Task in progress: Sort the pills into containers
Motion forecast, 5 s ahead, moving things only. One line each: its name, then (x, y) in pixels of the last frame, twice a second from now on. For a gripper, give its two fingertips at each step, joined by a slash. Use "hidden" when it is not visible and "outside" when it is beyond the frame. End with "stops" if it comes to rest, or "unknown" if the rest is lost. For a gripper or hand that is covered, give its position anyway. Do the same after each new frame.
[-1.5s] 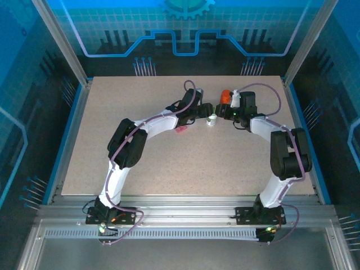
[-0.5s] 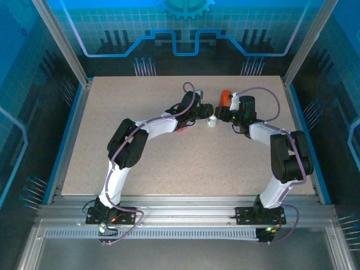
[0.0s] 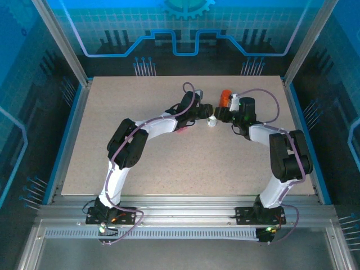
robot's left gripper: (203, 112)/(210, 111) (204, 112)/(211, 111) (207, 115)/(212, 114) (209, 114)/(212, 114) (210, 115)/(213, 114) (210, 115)/(213, 114) (210, 115)/(214, 114) (210, 115)/(214, 114) (211, 115)/(213, 114) (209, 113)/(213, 112) (202, 107)/(209, 105)
robot's right gripper: (215, 110)/(220, 111) (215, 111)/(219, 111) (217, 111)/(218, 111) (217, 110)/(219, 111) (218, 114)/(220, 115) (219, 117)/(223, 119) (218, 115)/(222, 117) (219, 114)/(221, 116) (219, 114)/(221, 115) (222, 111)/(226, 113) (226, 101)/(231, 103)

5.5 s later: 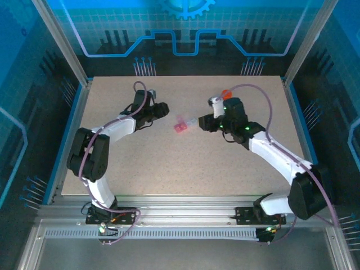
pink and clear pill box: (185, 125) (185, 125) (185, 125) (187, 125) (186, 133) (186, 137) (187, 139) (189, 141) (191, 142) (193, 144) (195, 144)
robot's left gripper: (160, 112)/(167, 109) (168, 118)/(174, 117) (177, 116)/(181, 116) (181, 121)/(182, 121) (179, 129)/(180, 129) (178, 137)/(180, 138) (170, 129)/(174, 129) (169, 135)/(173, 134) (179, 137)/(184, 137) (183, 141)/(189, 141) (185, 145)/(192, 145)
robot's right gripper: (200, 119)/(207, 117) (193, 123)/(200, 120) (193, 123)/(200, 121) (193, 123)/(200, 120) (195, 129)/(202, 127) (195, 133)/(202, 131) (196, 137)/(203, 135) (196, 136)/(203, 134) (194, 135)/(201, 134) (199, 134)/(205, 135) (196, 130)/(202, 131)

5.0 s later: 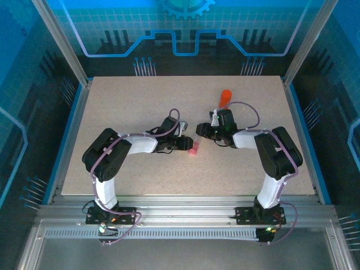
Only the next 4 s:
pink and clear pill box: (195, 145) (196, 143) (195, 142) (194, 141) (193, 138) stops
robot's left gripper: (185, 145)/(191, 145) (187, 143)/(193, 144) (188, 143)/(193, 144) (188, 143)/(193, 143) (187, 139)/(191, 139) (173, 119)/(182, 120) (118, 130)/(139, 131) (116, 128)/(135, 128) (117, 125)/(136, 125)
robot's right gripper: (196, 130)/(202, 131) (199, 133)/(205, 134) (197, 142)/(202, 142) (197, 142)/(200, 142) (197, 142)/(201, 142) (214, 121)/(221, 119) (249, 140)/(270, 143) (236, 125)/(256, 125) (235, 125)/(254, 124)

